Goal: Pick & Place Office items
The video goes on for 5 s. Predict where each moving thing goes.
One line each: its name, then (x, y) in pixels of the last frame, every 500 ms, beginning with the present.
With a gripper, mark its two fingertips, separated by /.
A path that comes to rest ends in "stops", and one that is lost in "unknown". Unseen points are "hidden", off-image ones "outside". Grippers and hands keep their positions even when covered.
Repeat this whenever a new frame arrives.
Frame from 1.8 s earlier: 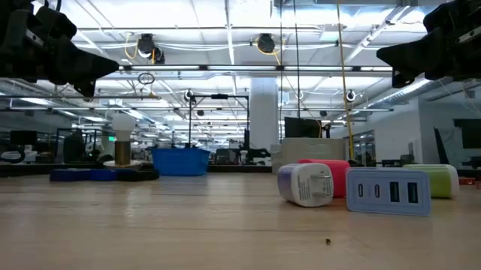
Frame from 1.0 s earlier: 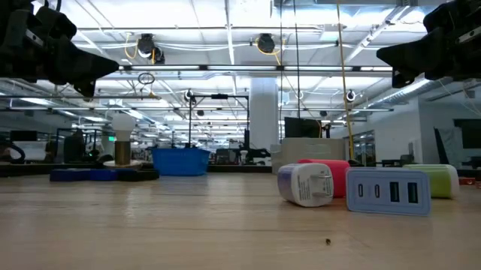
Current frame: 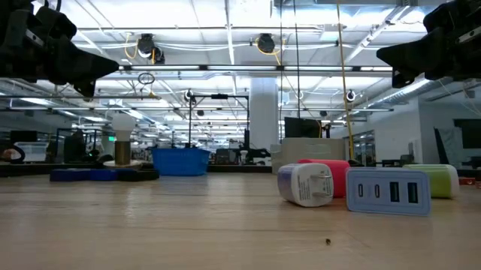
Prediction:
robot's right gripper: (377, 72)/(377, 72) (377, 72)/(377, 72) (377, 72)/(377, 72) (377, 72)/(377, 72) (377, 48)/(377, 48) (388, 46)/(388, 46) outside outside (468, 10)/(404, 56) outside outside

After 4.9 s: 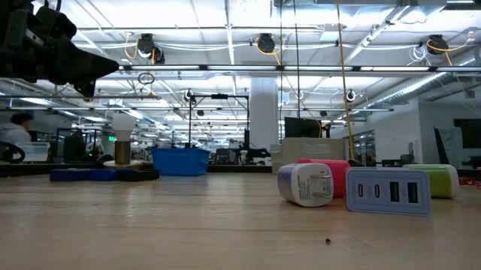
green and white charger: (430, 181) (430, 181) (430, 181) (430, 181) (430, 181) (430, 181) (430, 181) (430, 181) (430, 181) (426, 181) (420, 181)
small red battery: (465, 181) (465, 181) (465, 181) (465, 181) (465, 181) (465, 181) (465, 181) (465, 181) (465, 181) (461, 181) (455, 181)
robot's right gripper: outside outside outside outside outside outside outside/(448, 148) (437, 94)/(397, 118) outside/(458, 154) outside outside/(477, 184)

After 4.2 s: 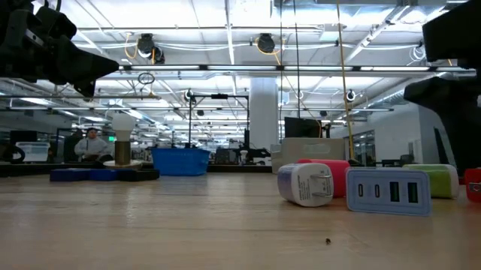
red wall charger: (479, 185) (478, 185) (477, 185) (476, 185) (476, 185) (476, 185) (472, 173) (447, 149) (408, 115) (375, 92) (363, 93)
green and white charger: (430, 181) (424, 181) (418, 181) stops
small red battery: (465, 181) (459, 181) (452, 181) stops
robot's right gripper: outside/(468, 164) outside outside/(466, 181) outside/(466, 182) outside/(472, 183) outside/(472, 182) outside/(476, 180) (471, 130)/(429, 130) (403, 107)/(382, 110) (360, 75)/(348, 85) (353, 87)/(345, 96)

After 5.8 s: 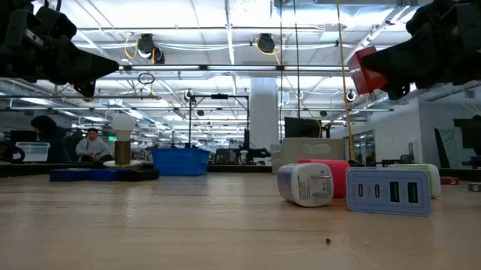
red wall charger: (368, 71) (365, 70) (354, 82) (348, 99) (325, 106) (295, 104) (292, 120) hidden hidden hidden hidden
robot's right gripper: (363, 70)/(355, 80) (359, 72)/(354, 80) (346, 85)/(349, 90) (341, 101)/(347, 105) (304, 95)/(311, 98) (289, 104)/(297, 107) (285, 123)/(293, 125) (290, 147)/(298, 148) (294, 156)/(302, 156) (293, 156)/(302, 156) (288, 143)/(297, 144)

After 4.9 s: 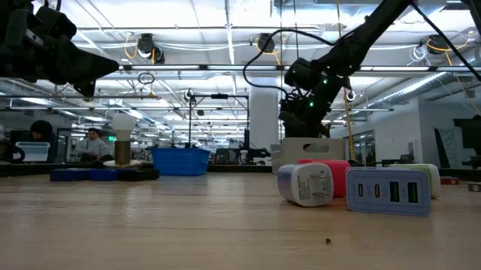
robot's right gripper: (289, 148)/(297, 149) (285, 109)/(293, 112) (287, 70)/(290, 80) (299, 42)/(295, 61) (331, 21)/(319, 49) outside/(375, 27) outside outside outside outside outside/(440, 100)

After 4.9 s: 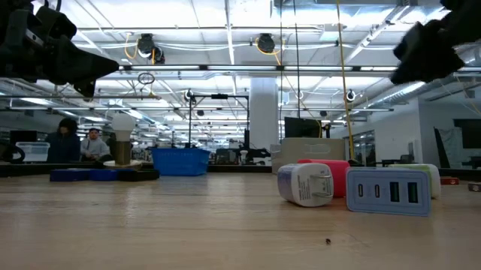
red wall charger: hidden hidden hidden (474, 187) (468, 187) (469, 185) (471, 180) (473, 175) (473, 174) stops
small dark battery: (476, 187) (476, 187) (468, 186) (455, 186) hidden hidden hidden hidden hidden hidden hidden
robot's right gripper: (447, 51)/(403, 84) outside outside outside outside outside/(439, 149) outside/(436, 165) outside/(454, 176) outside/(465, 181) outside/(471, 181) outside/(476, 181)

